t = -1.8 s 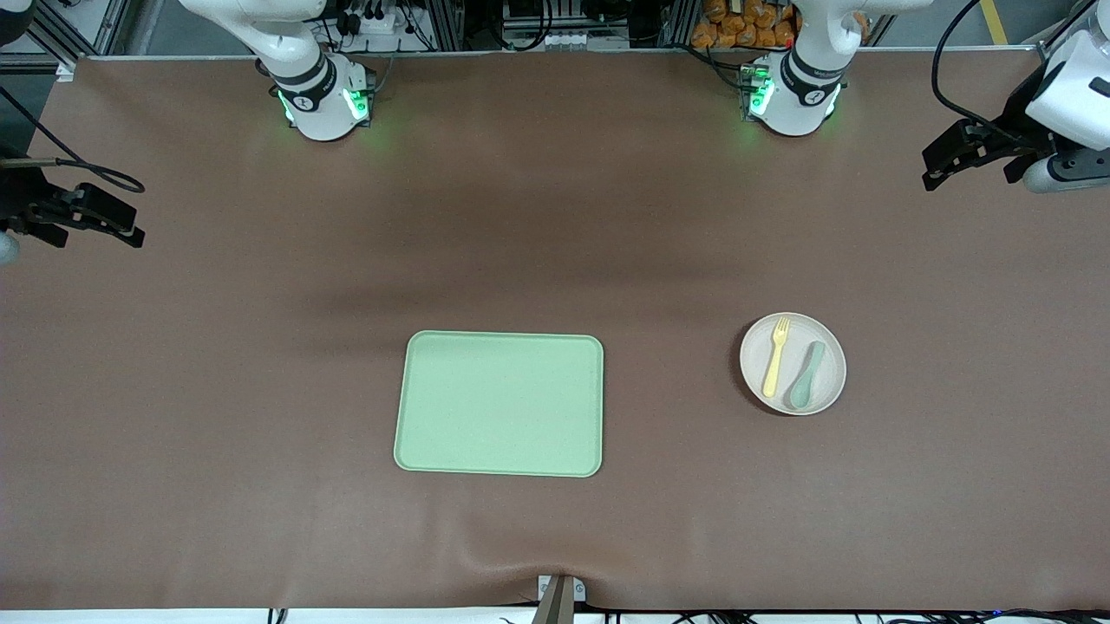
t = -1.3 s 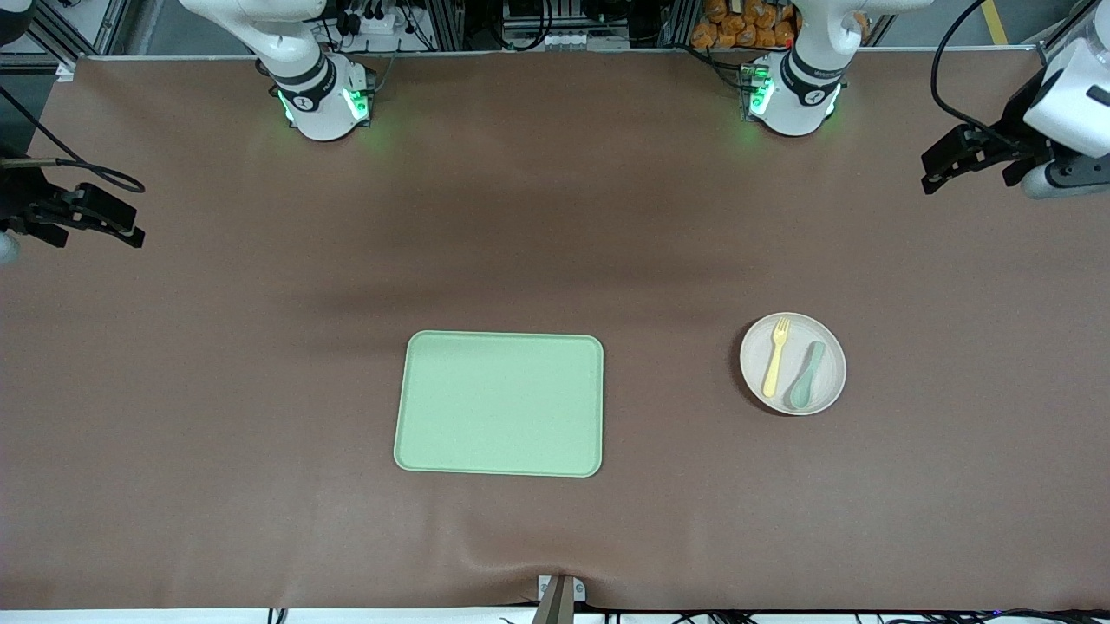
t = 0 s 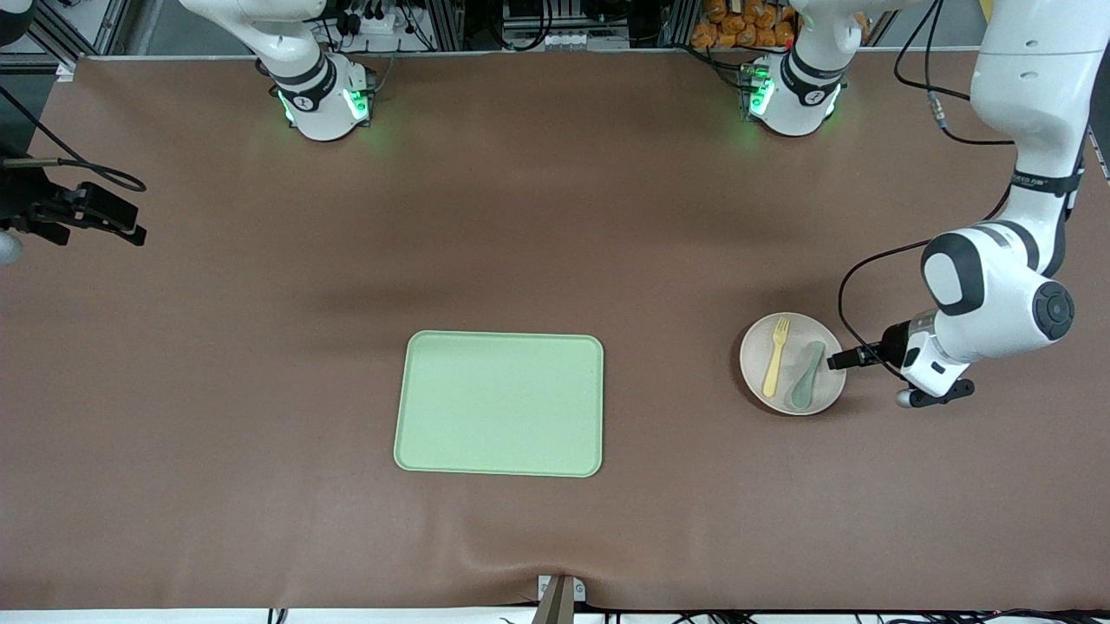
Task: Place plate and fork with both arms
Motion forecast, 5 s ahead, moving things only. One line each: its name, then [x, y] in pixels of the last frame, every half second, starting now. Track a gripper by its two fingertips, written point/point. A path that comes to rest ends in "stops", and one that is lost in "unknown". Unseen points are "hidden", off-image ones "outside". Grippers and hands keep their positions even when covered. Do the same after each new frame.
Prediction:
round beige plate: [793, 364] [793, 364] [792, 366] [789, 371] [787, 376] [768, 382] [717, 398] [608, 404] [543, 414] [523, 411] [524, 409]
yellow fork: [775, 357] [775, 357] [774, 360] [772, 367] [770, 373] [751, 377] [701, 393] [595, 398] [530, 409] [513, 408] [513, 405]
pale green spoon: [807, 376] [807, 376] [806, 378] [804, 381] [802, 385] [784, 391] [734, 408] [627, 414] [562, 422] [542, 418] [542, 417]
robot's left gripper: [832, 364]/[870, 356] [838, 367]/[864, 364] [837, 368]/[854, 366] [836, 368]/[840, 368] [831, 370]/[833, 370] [817, 375]/[819, 375] [770, 398]/[771, 398] [656, 399]/[658, 399] [584, 402]/[586, 402] [568, 399]/[570, 399] [570, 396]/[572, 395]

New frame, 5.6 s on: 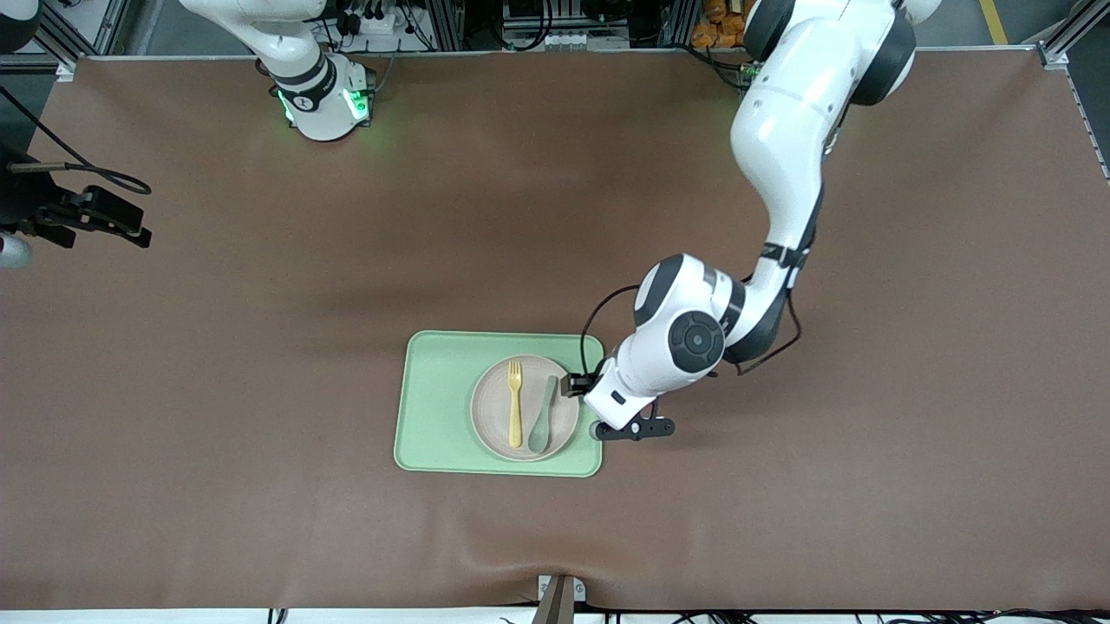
yellow fork: [515, 402] [515, 402] [515, 402] [515, 402] [515, 402] [515, 402] [515, 402] [515, 402] [515, 402] [510, 406] [477, 418]
robot's left gripper: [569, 391]/[605, 389] [705, 346]/[768, 344] [870, 268]/[940, 264] [906, 236]/[976, 233] [936, 228]/[1008, 226] [932, 227]/[1003, 225] [932, 219]/[1003, 217] stops
robot's right gripper: [77, 241]/[146, 241] [114, 252]/[181, 248] [236, 313]/[292, 304] [368, 362]/[424, 360] [455, 391]/[506, 389] [477, 406]/[513, 406] [489, 408]/[517, 407] [498, 406]/[518, 405] [500, 405]/[518, 404] [505, 406]/[509, 406] [470, 421]/[474, 421]

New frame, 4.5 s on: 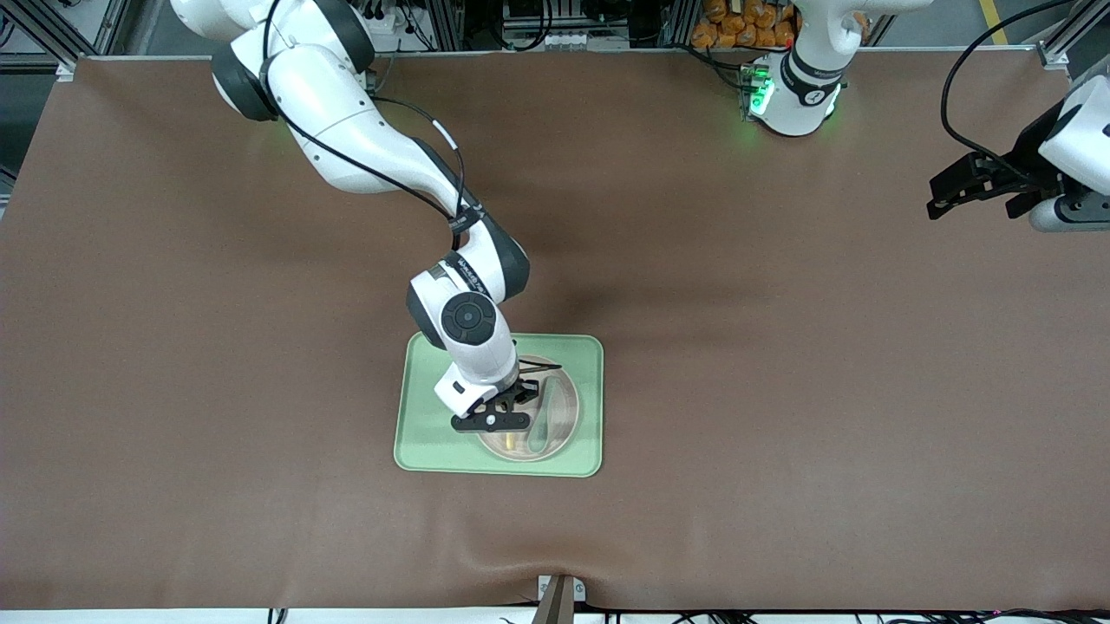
yellow fork: [512, 406] [479, 418] [450, 424] [451, 417] [442, 415] [433, 414] stops
robot's right gripper: [505, 406]/[509, 406] [474, 421]/[478, 421] [447, 424]/[451, 424] [446, 414]/[450, 414] [428, 414]/[432, 414] [430, 412]/[434, 412] [429, 415]/[433, 415] [435, 412]/[438, 412] [433, 412]/[438, 412] [416, 408]/[448, 408] [355, 411]/[401, 408]

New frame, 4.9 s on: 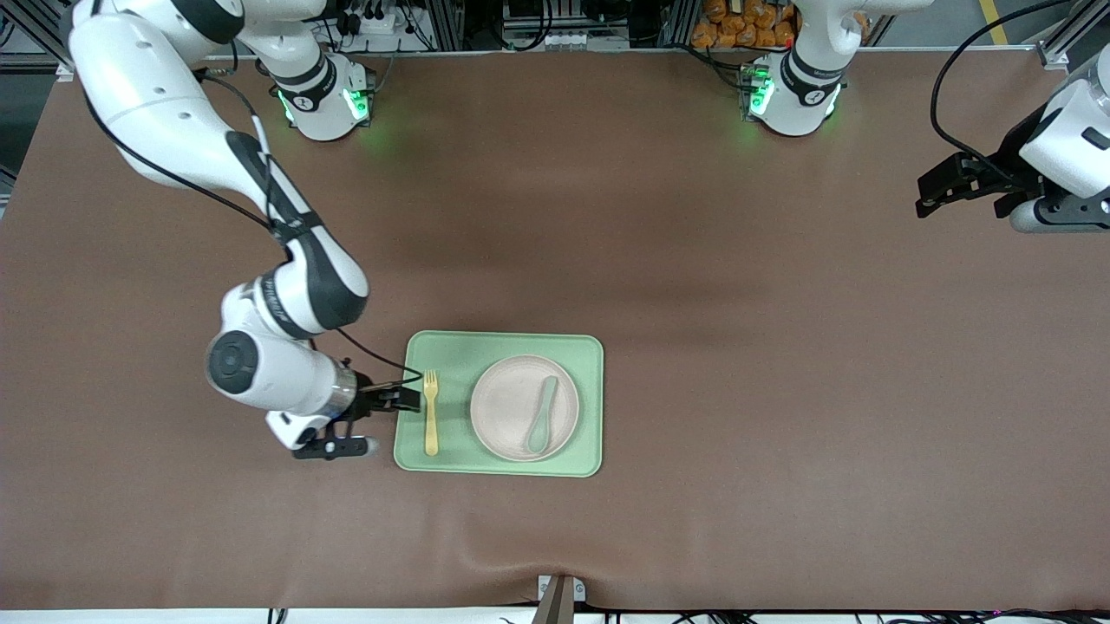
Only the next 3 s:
robot's right gripper: [366, 411]/[412, 407] [266, 386]/[318, 386] [207, 342]/[266, 348] [175, 314]/[240, 319] [68, 260]/[141, 261] [69, 237]/[142, 239] [75, 247]/[147, 248]

